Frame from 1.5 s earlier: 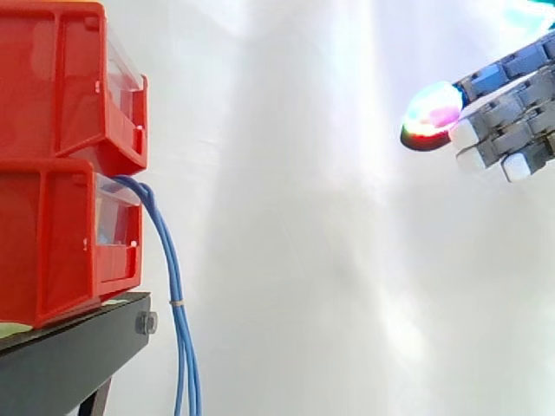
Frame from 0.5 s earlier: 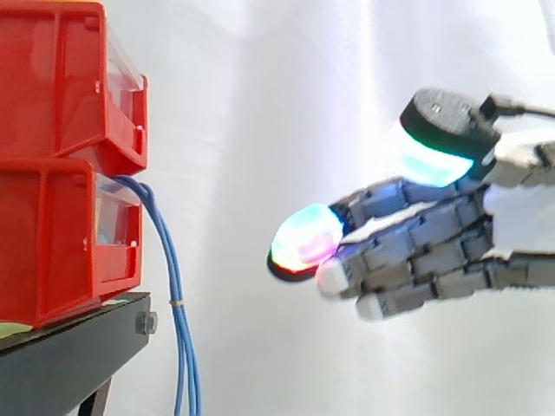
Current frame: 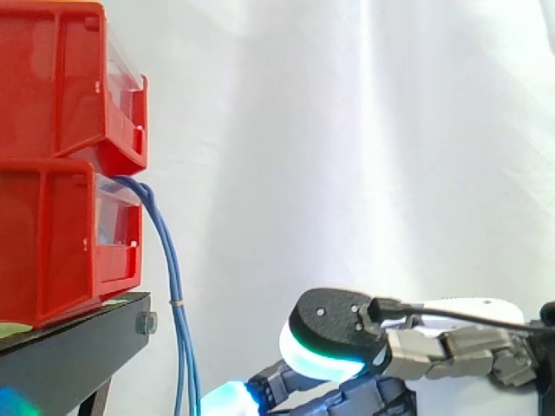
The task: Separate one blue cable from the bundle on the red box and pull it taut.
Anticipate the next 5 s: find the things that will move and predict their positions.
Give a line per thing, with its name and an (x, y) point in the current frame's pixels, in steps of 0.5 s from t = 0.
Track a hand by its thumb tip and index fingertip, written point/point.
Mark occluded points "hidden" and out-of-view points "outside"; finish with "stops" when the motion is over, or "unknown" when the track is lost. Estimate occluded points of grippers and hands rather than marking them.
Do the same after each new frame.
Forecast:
blue cable bundle: (175, 284) (177, 284) (178, 283) (181, 282) (186, 279) (187, 277) (195, 272) (228, 262) (245, 252) (265, 217) (268, 218)
five-fingered robot hand: (309, 361)/(224, 407) (291, 335)/(206, 390) (274, 310)/(188, 373) (253, 282)/(172, 347) (231, 265)/(170, 313) (228, 274)/(171, 310) (231, 262)/(171, 293) (258, 226)/(200, 282) (257, 239)/(219, 272) (277, 198)/(232, 224) (300, 217)/(242, 236)

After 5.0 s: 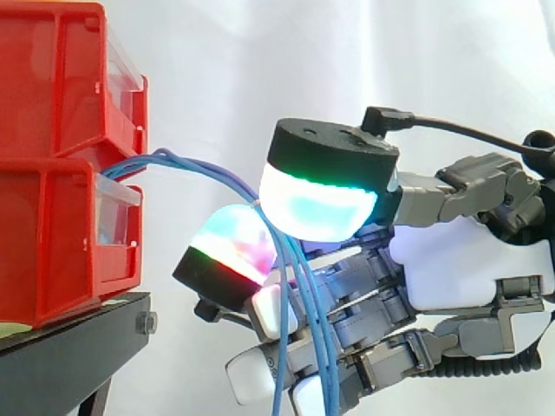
blue cable bundle: (268, 218) (269, 220) (271, 222) (271, 222) (280, 224) (282, 231) (278, 235) (275, 238) (275, 239) (272, 238) (271, 237)
five-fingered robot hand: (300, 217)/(242, 236) (294, 210)/(243, 237) (288, 203)/(244, 238) (283, 198)/(245, 237) (283, 193)/(249, 239) (293, 211)/(253, 249) (299, 230)/(254, 254) (313, 261)/(256, 262) (298, 228)/(256, 262) (303, 244)/(255, 263) (306, 250)/(254, 263)

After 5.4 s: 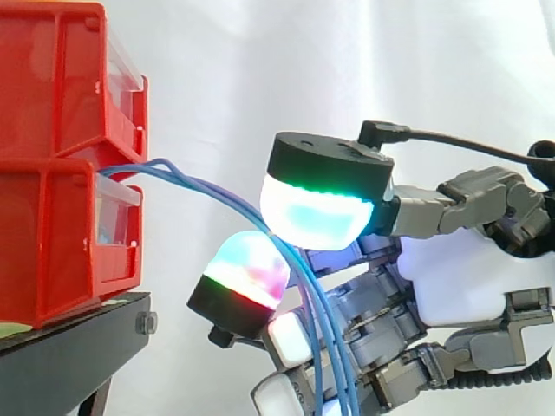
blue cable bundle: (274, 237) (275, 232) (277, 226) (276, 221) (274, 219) (277, 217) (280, 215) stops
five-fingered robot hand: (300, 226)/(255, 261) (302, 234)/(257, 254) (300, 230)/(258, 250) (300, 233)/(257, 246) (301, 233)/(255, 243) (295, 214)/(256, 240) (289, 194)/(257, 238) (285, 194)/(255, 239) (290, 203)/(255, 240) (289, 191)/(258, 236) (288, 195)/(258, 237)

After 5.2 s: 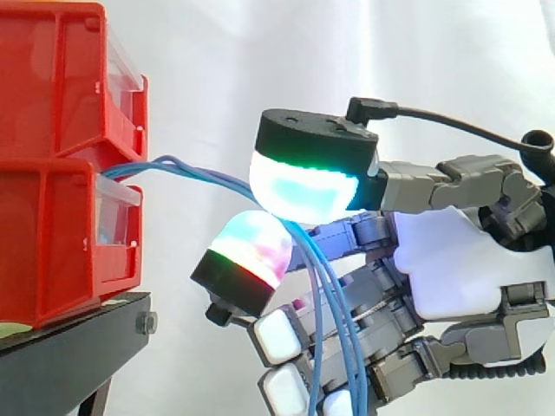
five-fingered robot hand: (289, 200)/(258, 239) (299, 220)/(259, 238) (281, 192)/(259, 239) (293, 215)/(257, 239) (305, 237)/(255, 240) (317, 259)/(253, 240) (299, 205)/(257, 236) (289, 185)/(260, 233) (294, 207)/(261, 233) (295, 212)/(260, 234) (289, 202)/(259, 234)

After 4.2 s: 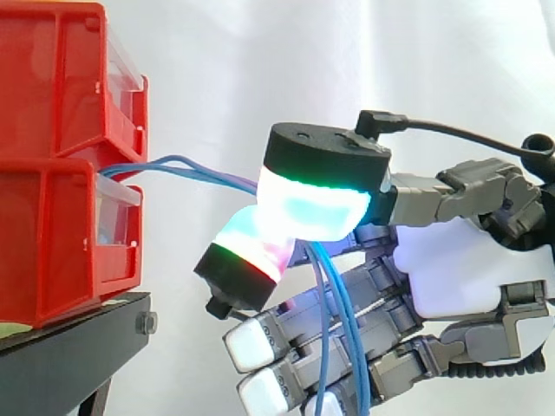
blue cable bundle: (288, 214) (289, 215) (289, 216) (290, 218) (285, 217) (288, 214) (291, 213) (292, 211) (293, 209) (293, 217) (294, 240)
five-fingered robot hand: (298, 218)/(260, 234) (293, 208)/(259, 234) (287, 198)/(258, 235) (281, 188)/(258, 235) (294, 207)/(257, 236) (296, 204)/(260, 234) (283, 180)/(263, 231) (291, 193)/(262, 229) (298, 206)/(262, 227) (301, 217)/(267, 237) (295, 226)/(281, 265)

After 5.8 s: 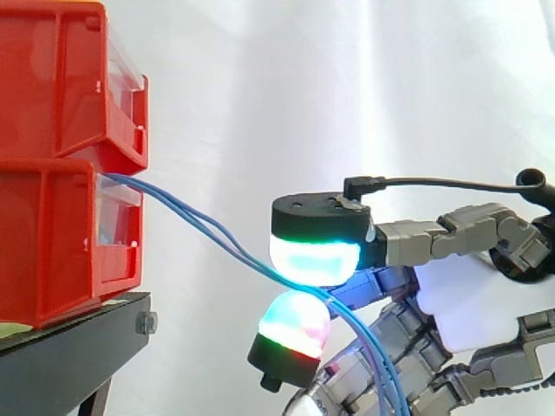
blue cable bundle: (282, 279) (279, 272) (279, 261) (280, 257) (280, 263) (278, 272) (277, 270) (277, 261) stops
five-fingered robot hand: (306, 266)/(297, 315) (313, 273)/(290, 310) (317, 272)/(289, 307) (308, 249)/(290, 306) (303, 250)/(293, 305) (306, 261)/(291, 306) (308, 261)/(289, 306) (312, 258)/(289, 304) (318, 268)/(288, 304) (330, 297)/(288, 305) (342, 319)/(289, 304)

